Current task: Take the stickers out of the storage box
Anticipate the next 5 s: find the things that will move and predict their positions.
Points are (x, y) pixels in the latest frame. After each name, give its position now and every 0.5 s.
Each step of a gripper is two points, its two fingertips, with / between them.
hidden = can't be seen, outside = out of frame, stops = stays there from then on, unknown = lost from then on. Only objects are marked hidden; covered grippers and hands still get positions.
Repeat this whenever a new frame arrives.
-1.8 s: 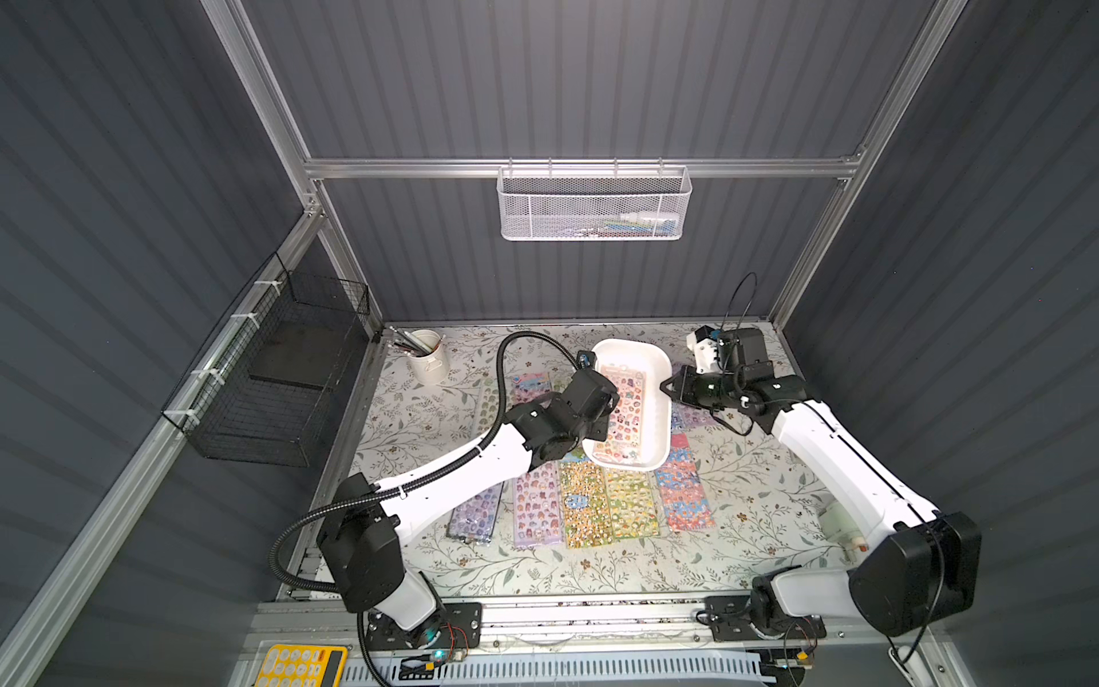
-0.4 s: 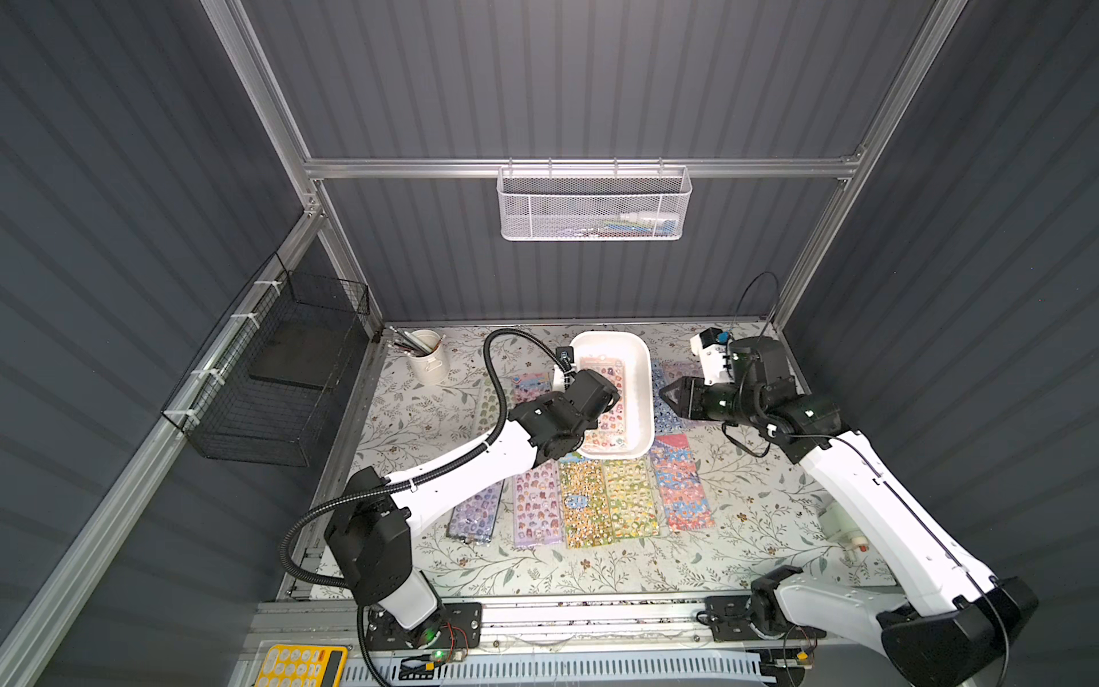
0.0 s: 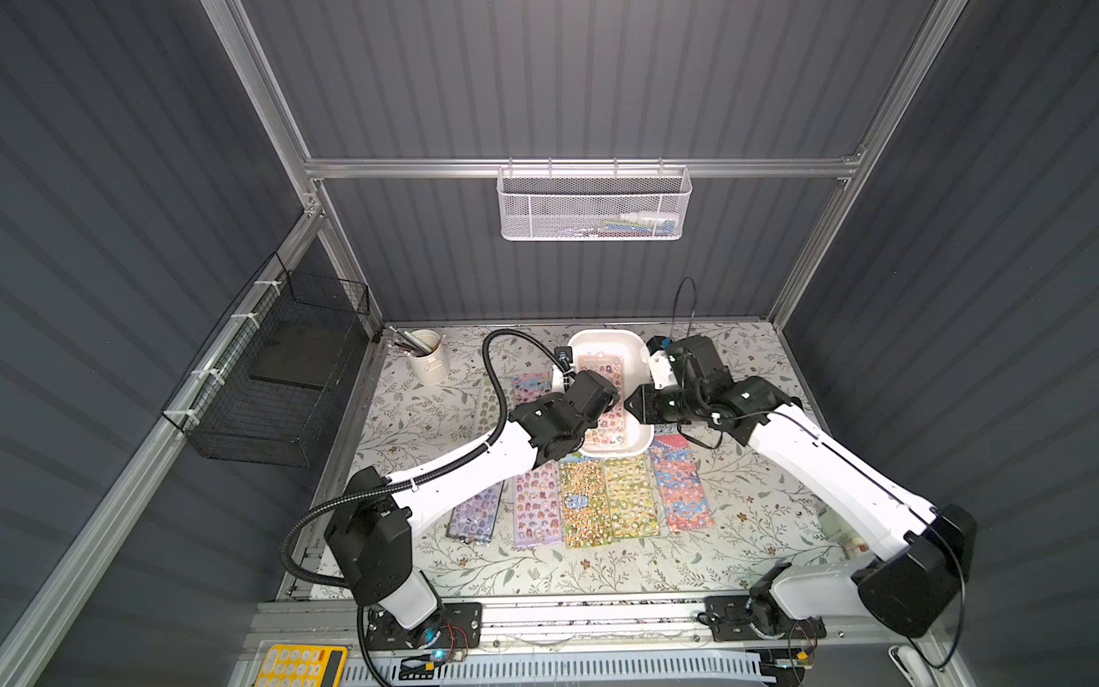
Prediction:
white storage box: (608, 393) (606, 393) (604, 397) (604, 396) (604, 396) (599, 397) (601, 397) (598, 393) (599, 392) (591, 402) (577, 420)
pink sticker sheet: (601, 400) (601, 404) (598, 402) (598, 403) (597, 404) (591, 404) (587, 404) (584, 400) (589, 394) (619, 393) (658, 408)
robot's left gripper: (570, 396)/(571, 396) (567, 397)/(568, 397) (565, 399)/(566, 398) (564, 398)/(565, 397) (564, 397)/(565, 397) (561, 399)/(562, 398) (559, 398)/(561, 397) (559, 397)/(560, 397) (559, 397)/(560, 397) (555, 403)/(556, 403) (530, 432)/(532, 432)
robot's right gripper: (625, 403)/(631, 403) (608, 383)/(612, 383) (596, 386)/(615, 385) (593, 385)/(609, 383) (604, 390)/(621, 388) (589, 394)/(608, 392) (595, 398)/(604, 397) (593, 400)/(599, 399) (600, 397)/(600, 397) (626, 386)/(627, 386) (677, 417)/(679, 417)

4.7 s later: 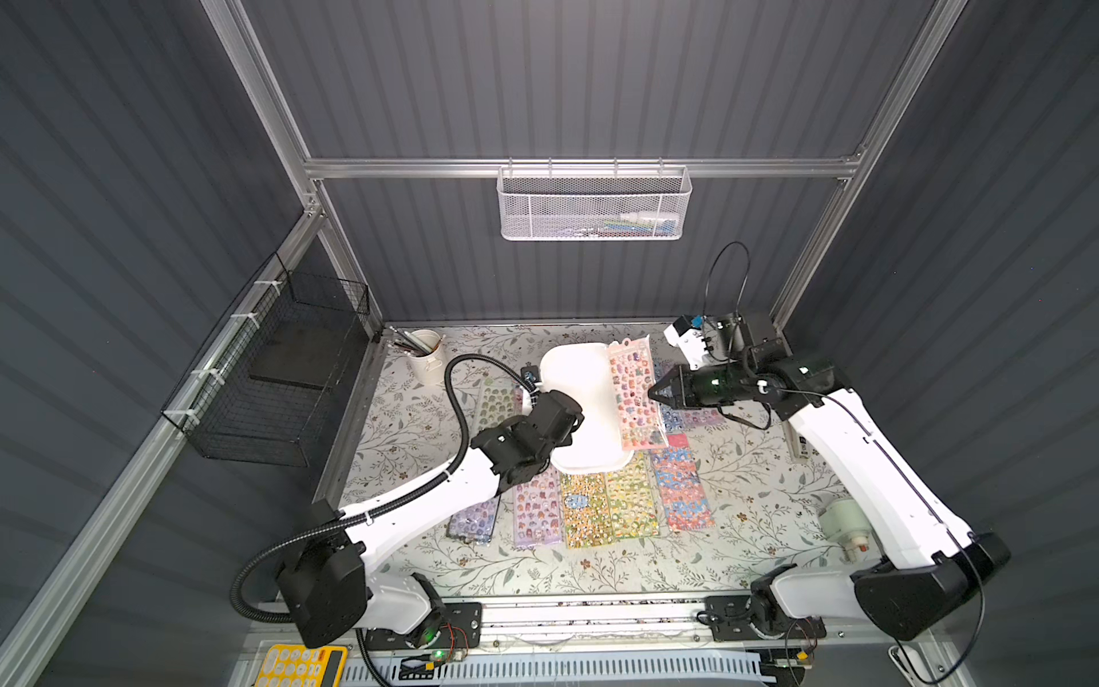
white storage box: (586, 409) (572, 427) (557, 446) (553, 455) (553, 455) (553, 455) (553, 454) (550, 448) (542, 441) (535, 438) (520, 412)
pink sticker sheet: (637, 393) (671, 418) (706, 443) (713, 452) (714, 454) (720, 462) (721, 466) (721, 467) (721, 469) (724, 478) (723, 479)
robot's left gripper: (547, 413)/(549, 413) (521, 435)/(523, 435) (517, 453)/(519, 453) (516, 458)/(517, 458) (517, 458)/(518, 458) (516, 458)/(518, 458) (515, 458)/(517, 458) (511, 452)/(513, 452) (501, 444)/(503, 444) (498, 444)/(499, 443) (480, 422)/(482, 422)
robot's right gripper: (648, 394)/(649, 394) (694, 429)/(695, 429) (722, 439)/(724, 439) (719, 440)/(721, 440) (726, 442)/(729, 442) (737, 444)/(756, 446) (722, 449)/(730, 451) (710, 463)/(718, 465) (709, 470)/(717, 472) (713, 481)/(721, 483) (700, 424)/(716, 427)

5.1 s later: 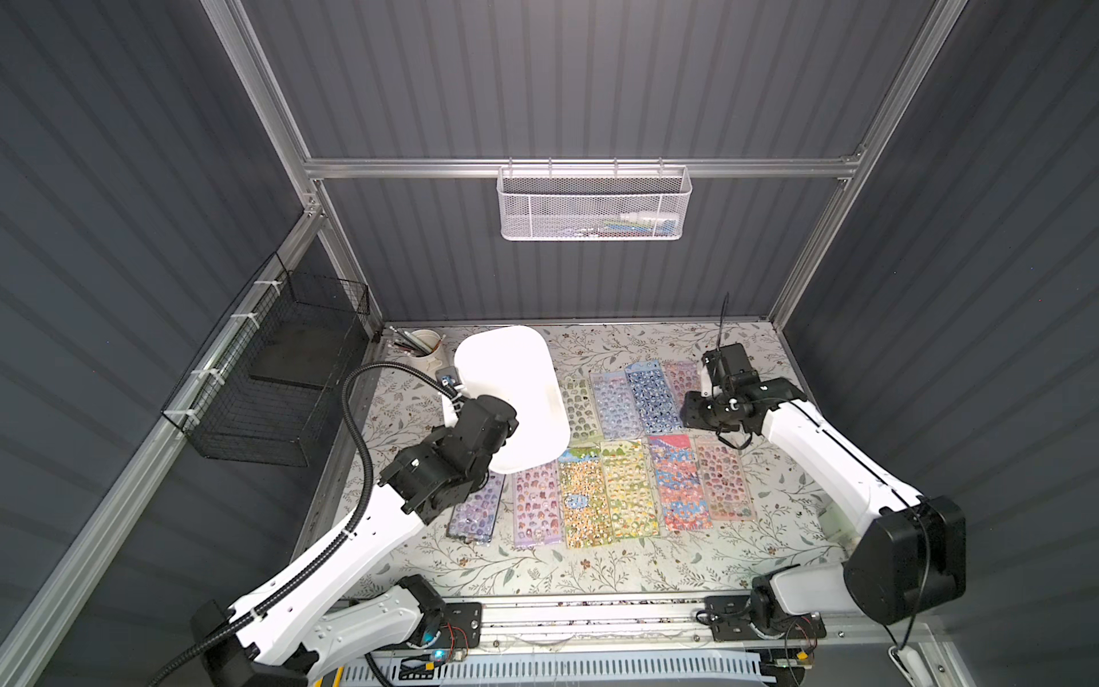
white storage box: (512, 398) (459, 406) (418, 418) (413, 434) (412, 436) (411, 435) (408, 434) (406, 433) (394, 433) (392, 426) (391, 416)
robot's left gripper: (470, 411)/(472, 411) (408, 414)/(410, 413) (393, 450)/(394, 449) (390, 468)/(391, 467) (388, 477)/(397, 462) (374, 467)/(398, 438) (404, 436)/(444, 413) (422, 419)/(466, 408) (419, 419)/(460, 415) (431, 412)/(471, 412) (429, 407)/(469, 406)
robot's right gripper: (682, 412)/(700, 414) (638, 408)/(663, 407) (631, 408)/(656, 404) (626, 413)/(651, 409) (626, 412)/(651, 408) (631, 407)/(659, 403) (663, 390)/(696, 390) (710, 405)/(753, 410) (715, 413)/(759, 417) (721, 411)/(764, 416) (725, 399)/(766, 405)

